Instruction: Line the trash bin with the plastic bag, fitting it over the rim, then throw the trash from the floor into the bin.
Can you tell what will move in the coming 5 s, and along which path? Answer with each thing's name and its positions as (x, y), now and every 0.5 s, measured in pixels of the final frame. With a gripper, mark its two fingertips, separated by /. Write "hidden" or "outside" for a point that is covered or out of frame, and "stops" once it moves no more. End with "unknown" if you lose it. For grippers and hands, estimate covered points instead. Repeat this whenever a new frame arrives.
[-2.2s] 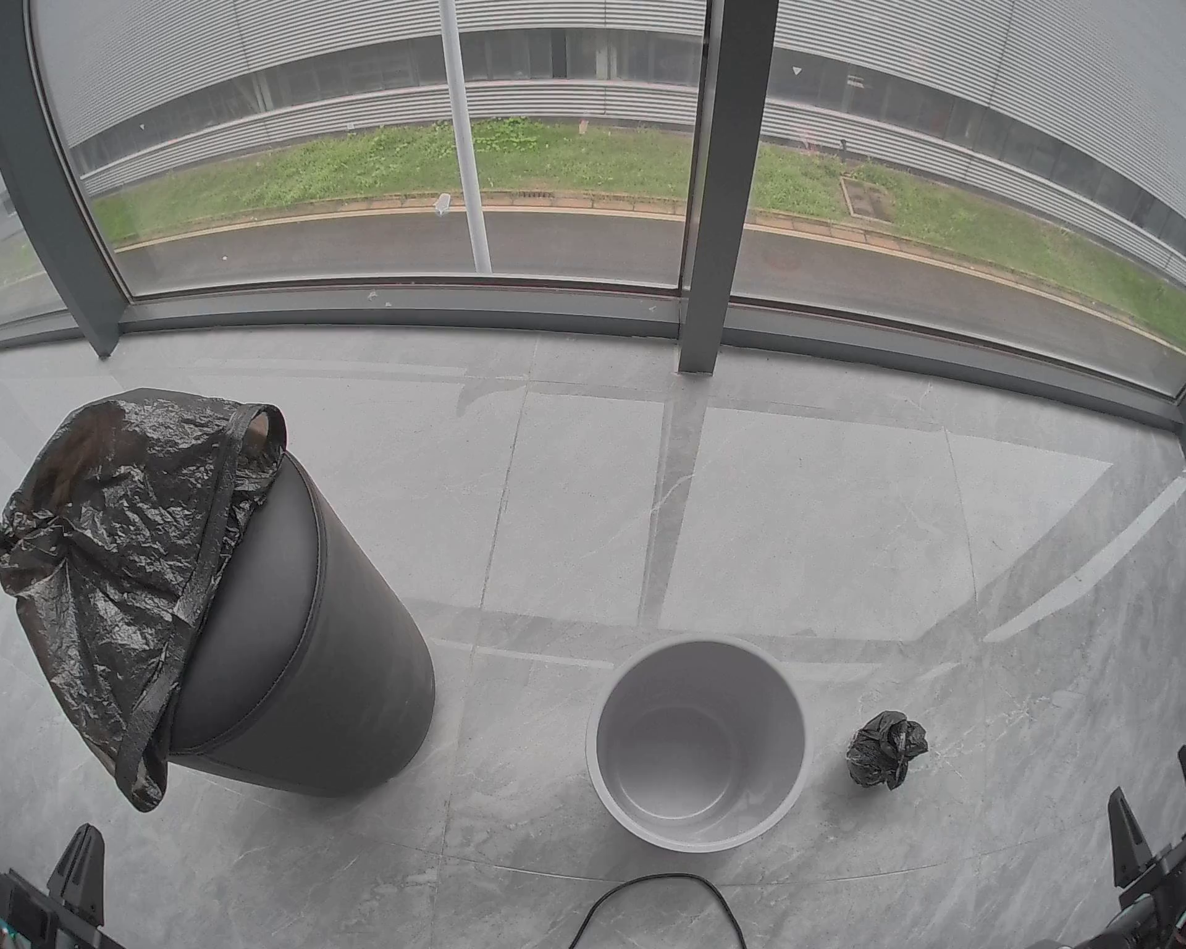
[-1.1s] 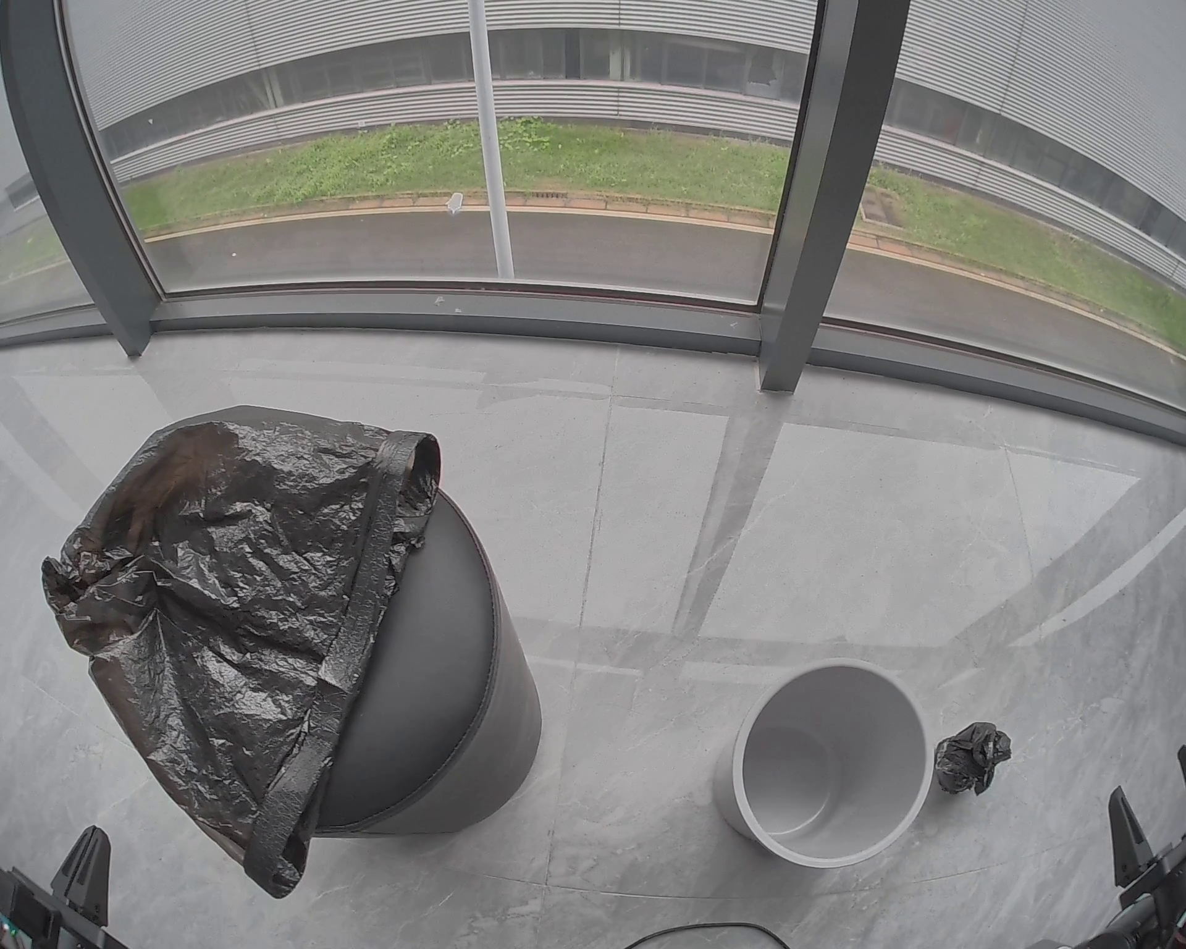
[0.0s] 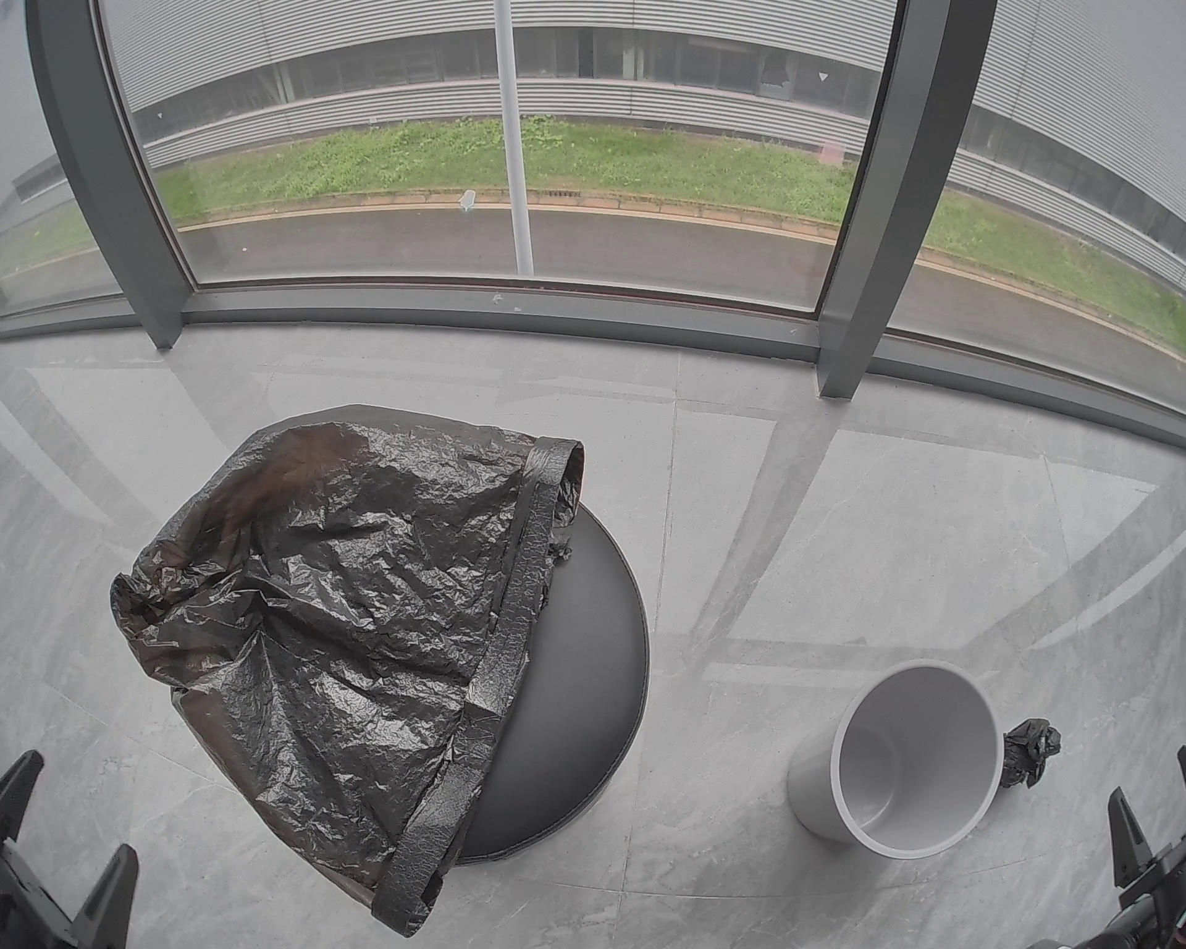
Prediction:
black plastic bag: (352, 632) (352, 632) (352, 632) (352, 632) (352, 632) (352, 631) (352, 630) (352, 630) (350, 631) (345, 625) (353, 590)
robot's left gripper: (40, 758)/(125, 849) (215, 813)/(291, 920) (297, 811)/(369, 934) (366, 770)/(432, 901) (379, 771)/(453, 893) (373, 794)/(446, 910) (371, 797)/(442, 906) (366, 802)/(437, 911) (375, 816)/(399, 854) (374, 810)/(377, 814) (354, 664)/(357, 668)

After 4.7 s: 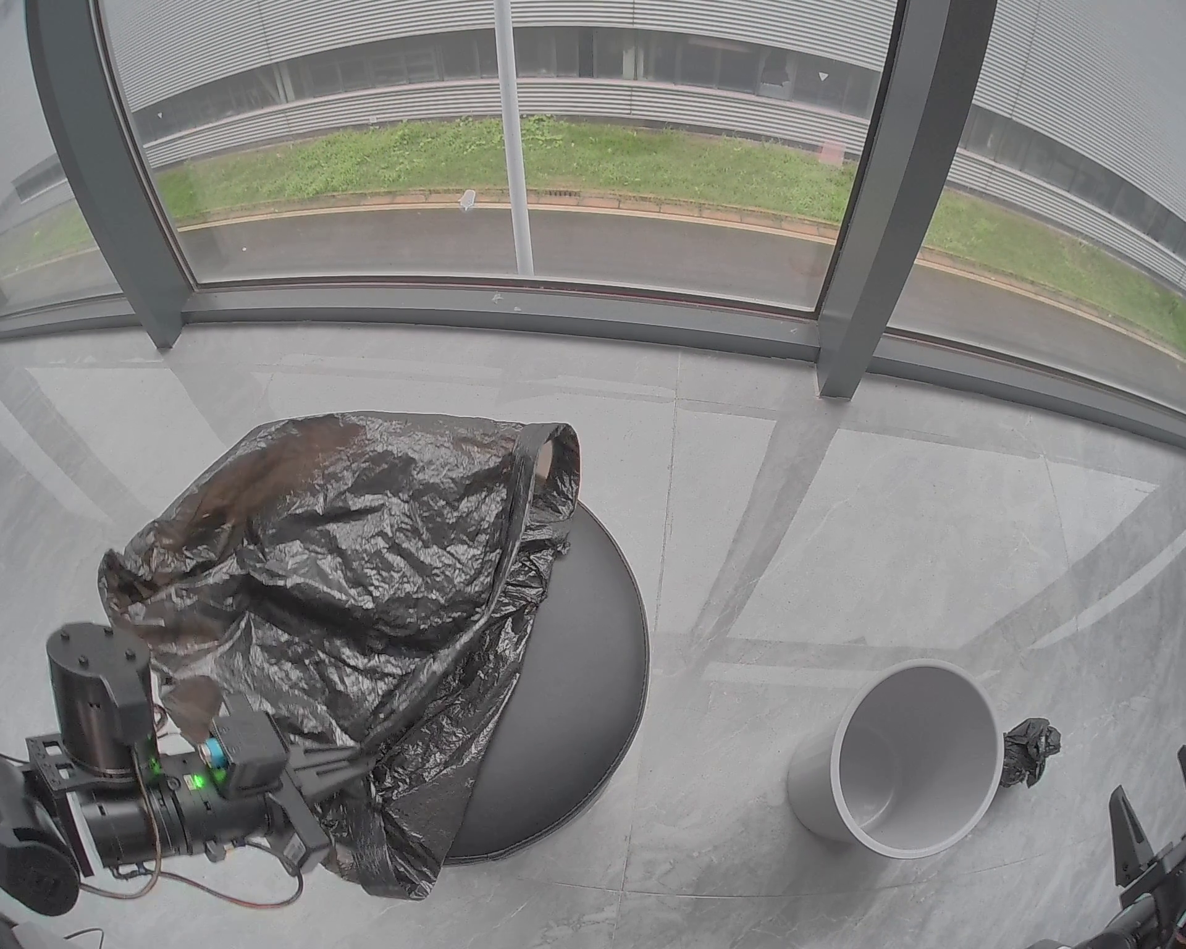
black plastic bag: (343, 621) (360, 570) (377, 518) (384, 481) (383, 467) (380, 449) (375, 440) (383, 442) (445, 430) (565, 473) (634, 504)
grey trash bin: (897, 758) (897, 758) (897, 758) (897, 758) (897, 758) (897, 758) (897, 758) (897, 758) (897, 758) (886, 760) (825, 775)
robot's left gripper: (369, 754)/(372, 758) (343, 642)/(346, 646) (280, 500)/(283, 503) (314, 408)/(316, 412) (308, 397)/(310, 401) (280, 358)/(283, 363) (264, 333)/(267, 338) (266, 346)/(269, 350) (281, 349)/(284, 352) (363, 338)/(366, 339) (416, 387)/(418, 389)
robot's right gripper: (1127, 787)/outside (1126, 787)/outside (1109, 796)/(1172, 754) (1116, 741)/(1176, 680) (1006, 498)/(1066, 442) (654, 485)/(738, 422) (554, 467)/(640, 404) (602, 405)/(610, 400) (629, 395)/(633, 393) (766, 478)/(769, 475) (831, 504)/(833, 500)

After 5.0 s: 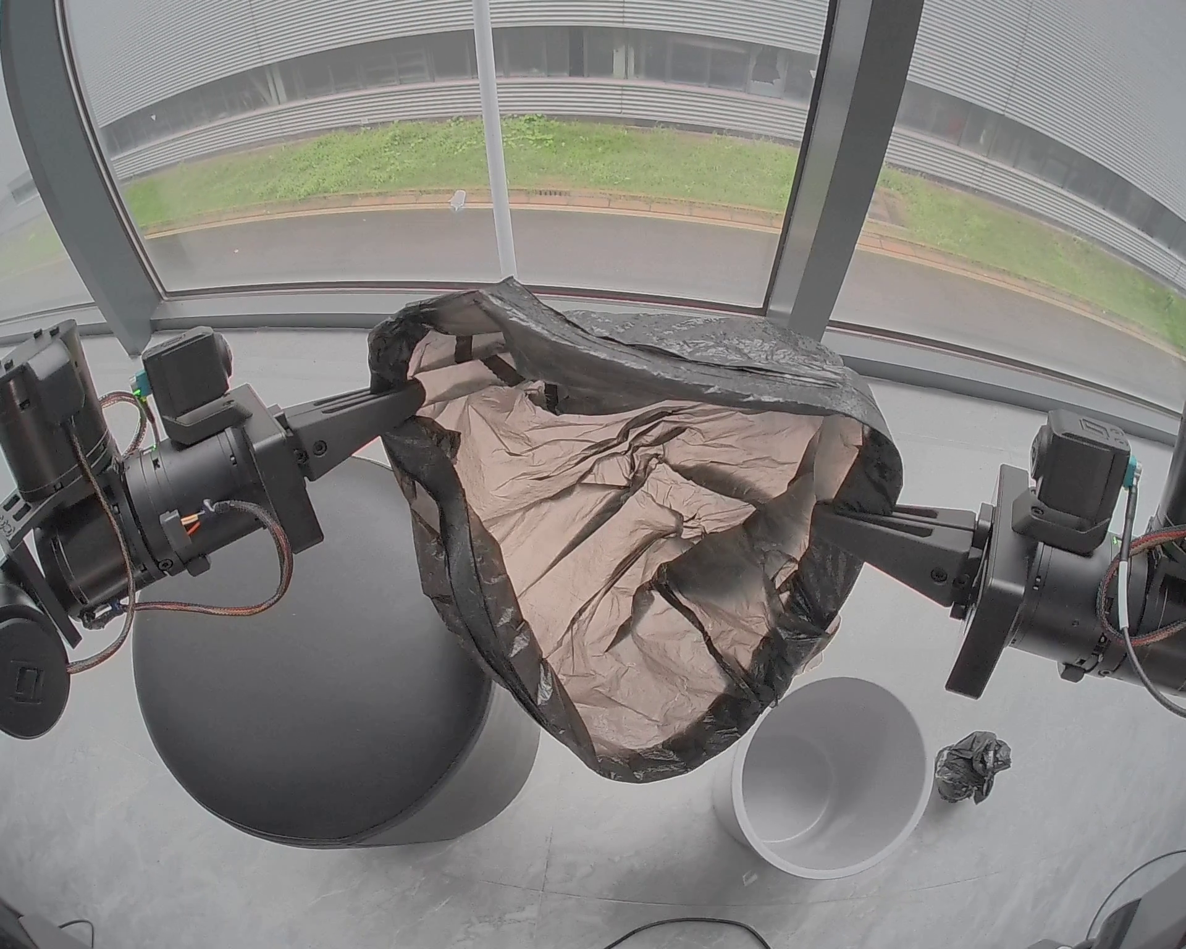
black plastic bag: (634, 504) (652, 504) (668, 553) (693, 674) (705, 711) (709, 724) (704, 709) (708, 674) (713, 669) (704, 670) (676, 660)
grey trash bin: (825, 775) (749, 736) (715, 713) (713, 710) (713, 710) (712, 698) (710, 674) stops
robot's left gripper: (416, 387)/(418, 389) (446, 420)/(448, 421) (464, 471)/(466, 472) (523, 616)/(525, 616) (536, 664)/(538, 665) (552, 696)/(554, 696) (562, 664)/(564, 664) (589, 630)/(591, 630) (585, 683)/(586, 682) (621, 709)/(623, 708) (583, 694)/(584, 693)
robot's right gripper: (831, 504)/(833, 500) (838, 501)/(840, 497) (841, 543)/(844, 539) (845, 723)/(847, 719) (851, 750)/(853, 746) (842, 763)/(844, 759) (826, 732)/(828, 728) (790, 685)/(793, 682) (762, 672)/(765, 670) (804, 693)/(806, 691) (731, 650)/(734, 648)

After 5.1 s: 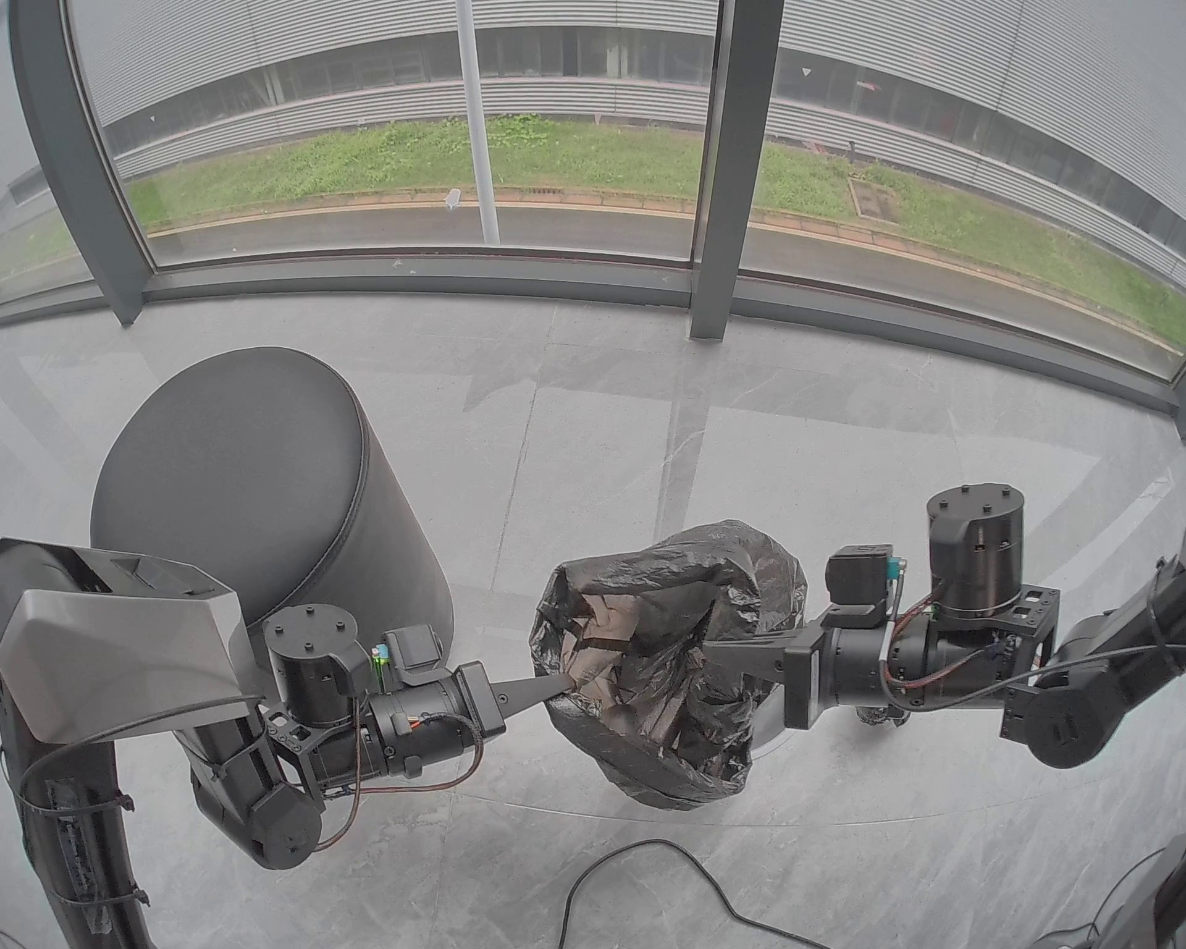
black plastic bag: (671, 658) (676, 658) (707, 670) (714, 674) (719, 672) (725, 676) (723, 669) (721, 669) stops
robot's left gripper: (568, 681)/(570, 680) (564, 659)/(566, 658) (605, 681)/(607, 680) (563, 664)/(564, 663) (616, 665)/(618, 665) (603, 683)/(618, 680) (573, 636)/(628, 628) (582, 614)/(650, 636) (588, 612)/(657, 668) (604, 622)/(670, 678) (643, 618)/(646, 620)
robot's right gripper: (711, 642)/(713, 640) (728, 659)/(730, 658) (838, 641)/(840, 639) (821, 611)/(823, 609) (834, 591)/(836, 590) (829, 584)/(831, 582) (822, 555)/(824, 553) (811, 552)/(813, 551) stops

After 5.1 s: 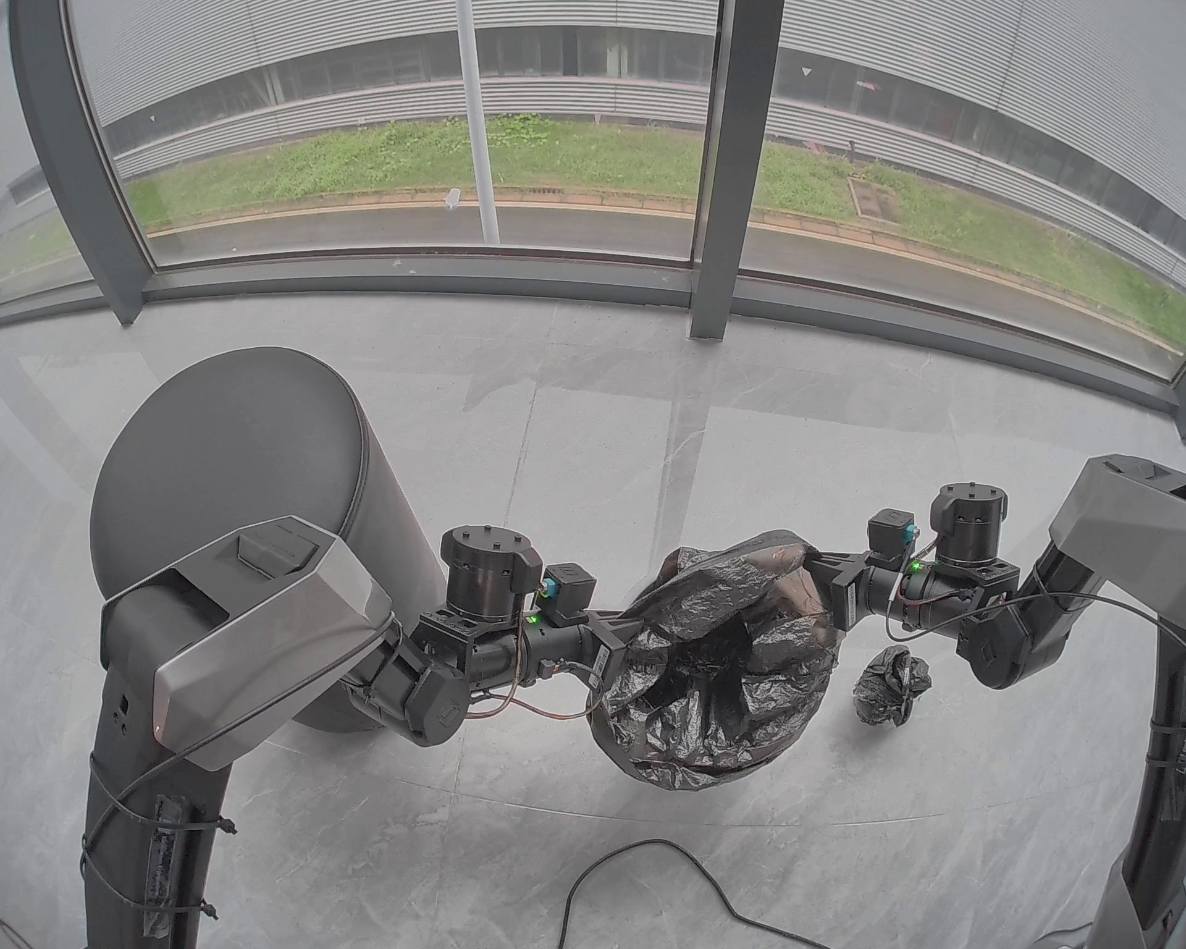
black plastic bag: (713, 662) (712, 649) (715, 639) (712, 636) (709, 652) (715, 661) stops
robot's left gripper: (639, 615)/(642, 617) (625, 562)/(628, 564) (633, 540)/(636, 542) (641, 520)/(644, 522) (636, 554)/(639, 555) (621, 613)/(623, 615) (595, 661)/(612, 668) (573, 592)/(638, 612) (564, 546)/(633, 563) (538, 546)/(622, 540) (417, 624)/(533, 631)
robot's right gripper: (806, 554)/(808, 553) (808, 560)/(810, 559) (780, 566)/(833, 531) (802, 559)/(857, 526) (808, 572)/(862, 542) (806, 569)/(859, 539) (807, 554)/(862, 523) (810, 543)/(865, 511) (810, 560)/(865, 526) (820, 581)/(877, 544) (800, 590)/(857, 547)

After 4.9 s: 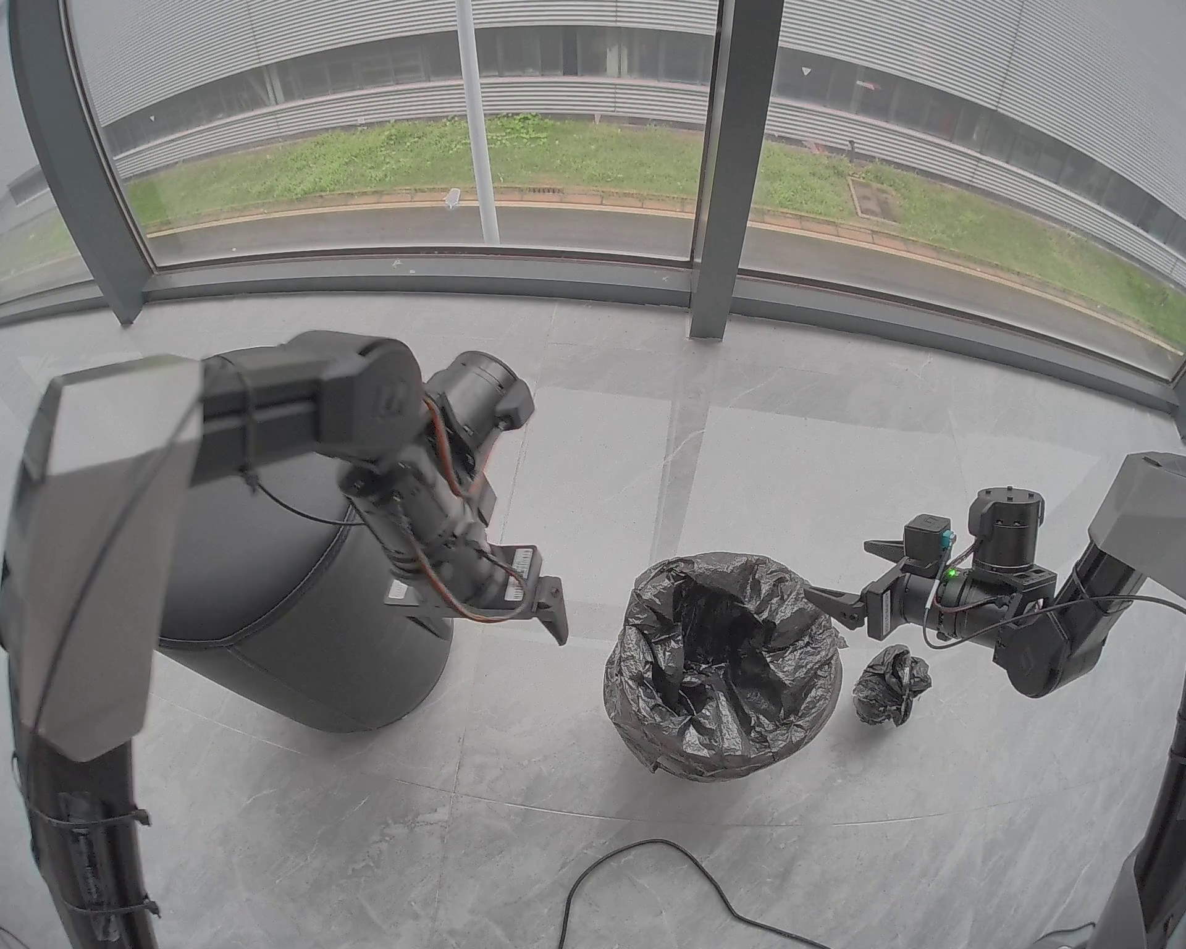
black plastic bag: (723, 664) (723, 664) (723, 664) (723, 664) (723, 664) (723, 664) (723, 664) (710, 669) (695, 690) (695, 684) (694, 655)
grey trash bin: (721, 669) (721, 669) (721, 669) (721, 669) (721, 669) (721, 669) (721, 669) (708, 675) (695, 693) (695, 688) (694, 660)
robot's left gripper: (455, 632)/(563, 635) (247, 555)/(348, 595) (253, 530)/(349, 583) (260, 624)/(352, 690) (279, 601)/(370, 664) (247, 592)/(337, 649) (241, 592)/(331, 649) (234, 591)/(323, 645) (233, 600)/(322, 655) (231, 596)/(320, 650) (239, 586)/(329, 618)
robot's right gripper: (809, 583)/(867, 543) (774, 624)/(831, 573) (786, 611)/(792, 606) (770, 626)/(772, 624) (702, 609)/(705, 607) (664, 650)/(666, 647) (648, 651)/(649, 648) (625, 623)/(627, 620) (630, 638)/(632, 636) (671, 636)/(673, 633) (739, 600)/(741, 597)

